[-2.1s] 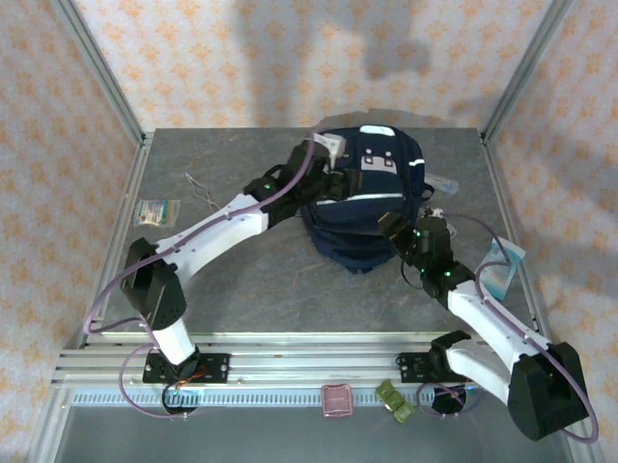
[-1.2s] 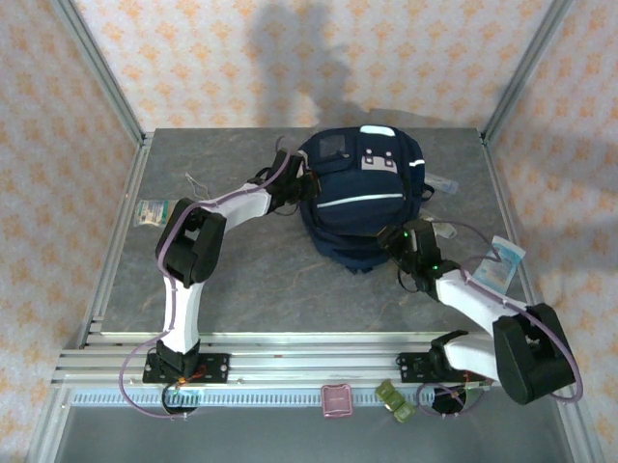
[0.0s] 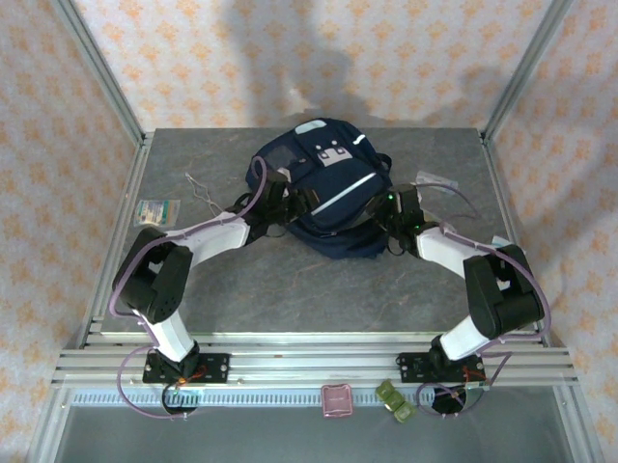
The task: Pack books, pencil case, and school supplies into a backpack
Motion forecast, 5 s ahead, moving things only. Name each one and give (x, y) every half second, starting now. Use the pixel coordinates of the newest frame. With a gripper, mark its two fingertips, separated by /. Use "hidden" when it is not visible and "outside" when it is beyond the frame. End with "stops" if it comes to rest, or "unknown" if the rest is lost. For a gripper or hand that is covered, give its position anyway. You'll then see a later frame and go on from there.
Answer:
navy blue backpack: (324, 187) (326, 186) (326, 185) (328, 185) (329, 184) (329, 184) (332, 183) (335, 181) stops
left gripper: (313, 191)/(318, 202) (308, 191)/(316, 205) (312, 182)/(320, 194) (313, 180)/(321, 191) (311, 178)/(318, 189) (312, 179)/(319, 190) (309, 178)/(315, 190) (307, 177)/(311, 190) (307, 186)/(311, 199) (309, 202)/(313, 215) (308, 192)/(314, 206)
right gripper: (365, 207)/(373, 198) (362, 213)/(369, 203) (333, 231)/(338, 220) (332, 230)/(336, 219) (339, 236)/(341, 224) (348, 236)/(349, 223) (332, 245)/(333, 229) (317, 253)/(318, 235) (318, 252)/(319, 233) (330, 245)/(331, 225) (332, 243)/(334, 223)

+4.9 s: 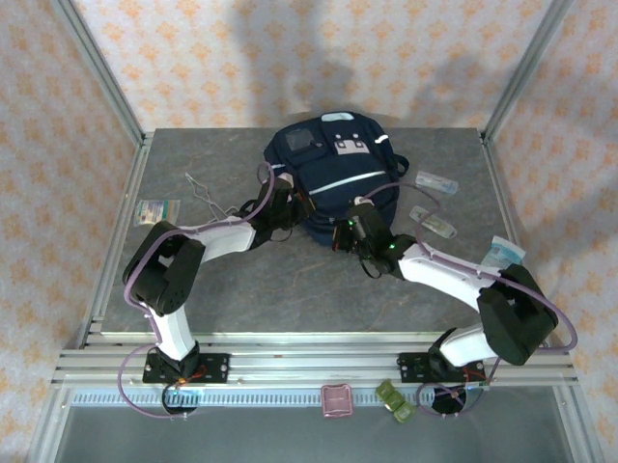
left gripper: (308, 196)/(314, 210) (309, 177)/(315, 191) (312, 184)/(317, 197) (306, 192)/(312, 202) (297, 189)/(306, 199) (301, 187)/(308, 196) (301, 182)/(309, 190) (301, 176)/(308, 183) stops
right gripper: (334, 249)/(336, 227) (324, 222)/(327, 208) (326, 224)/(329, 213) (330, 222)/(334, 211) (332, 225)/(336, 212) (332, 224)/(336, 212) (329, 222)/(333, 211) (325, 220)/(329, 209) (337, 223)/(340, 212) (349, 226)/(351, 214) (339, 238)/(340, 216)

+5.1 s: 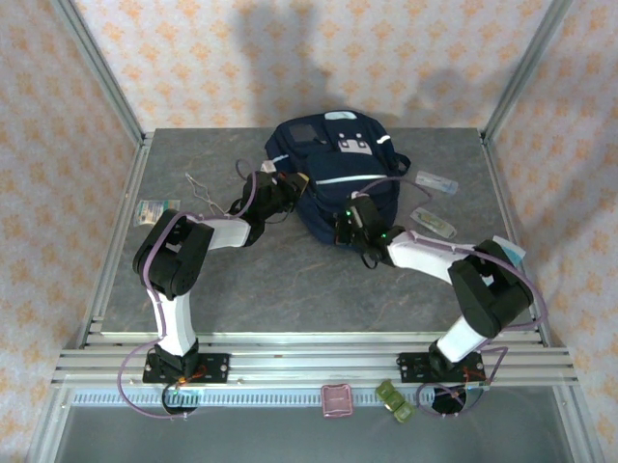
navy blue backpack: (337, 176) (338, 176) (338, 176) (338, 176) (337, 176) (337, 176) (337, 176) (337, 175) (336, 175) (333, 177) (329, 186)
left gripper: (302, 174)/(309, 179) (302, 172)/(308, 177) (302, 171)/(308, 176) (302, 171)/(308, 176) (302, 169)/(308, 174) (303, 169)/(309, 174) (304, 169)/(310, 174) (304, 167)/(310, 172) (303, 172)/(309, 177) (297, 175)/(303, 180) (283, 166)/(289, 172)
right gripper: (336, 241)/(337, 216) (338, 220)/(341, 208) (330, 222)/(332, 208) (332, 228)/(334, 213) (344, 223)/(344, 205) (337, 219)/(340, 207) (334, 218)/(337, 207) (328, 220)/(332, 207) (338, 220)/(342, 207) (357, 228)/(360, 215) (339, 242)/(339, 225)

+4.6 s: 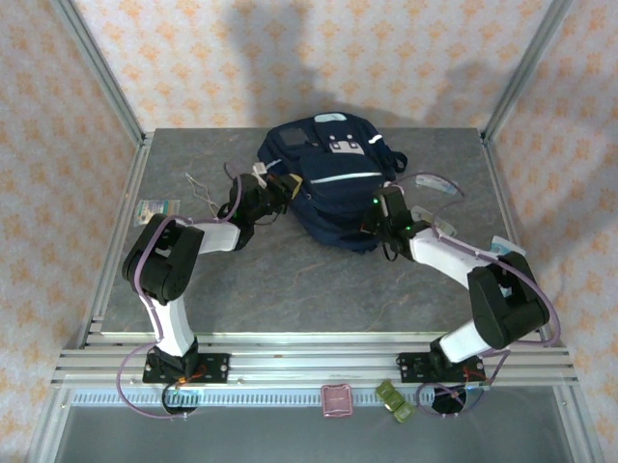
navy blue backpack: (332, 177) (329, 189) stops
left gripper: (295, 176)/(301, 180) (280, 164)/(285, 170) (288, 187)/(295, 196) (302, 209)/(309, 218) (302, 210)/(309, 218) (291, 205)/(298, 214) (279, 200)/(286, 209) (291, 208)/(297, 217) (300, 214)/(306, 224) (298, 213)/(303, 223) (295, 212)/(300, 223)
right gripper: (361, 230)/(364, 217) (333, 245)/(332, 227) (320, 252)/(318, 231) (320, 252)/(318, 231) (327, 249)/(326, 229) (337, 248)/(337, 228) (338, 252)/(338, 231) (325, 254)/(323, 234) (318, 255)/(316, 236) (334, 246)/(335, 227) (351, 238)/(354, 219)

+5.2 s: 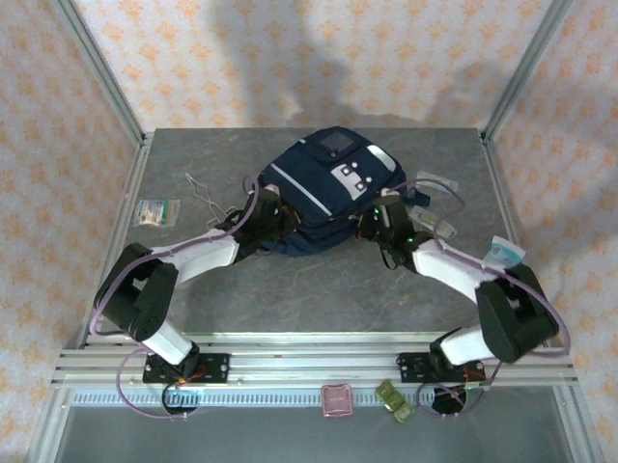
navy blue backpack: (327, 192) (325, 192) (323, 191) (326, 194) (330, 197) (330, 197) (332, 196) stops
left gripper: (295, 212)/(299, 223) (288, 209)/(291, 221) (281, 206)/(283, 219) (283, 196)/(284, 212) (290, 191)/(289, 212) (311, 202)/(308, 226) (330, 206)/(326, 232) (330, 203)/(328, 227) (335, 201)/(332, 225) (329, 202)/(326, 227) (313, 206)/(308, 233)
right gripper: (357, 234)/(361, 216) (344, 220)/(349, 205) (332, 205)/(336, 194) (334, 197)/(339, 189) (341, 195)/(347, 187) (342, 192)/(348, 185) (343, 189)/(349, 182) (345, 188)/(352, 181) (347, 187)/(353, 179) (345, 187)/(352, 180) (341, 188)/(347, 180)

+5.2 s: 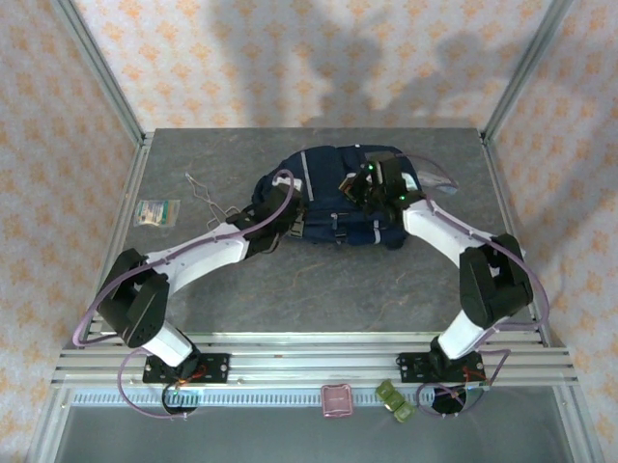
left gripper: (306, 207)/(300, 235) (304, 206)/(295, 234) (303, 206)/(291, 234) (307, 208)/(295, 234) (313, 211)/(302, 235) (319, 214)/(310, 236) (314, 213)/(306, 236) (307, 211)/(299, 236) (299, 211)/(293, 237) stops

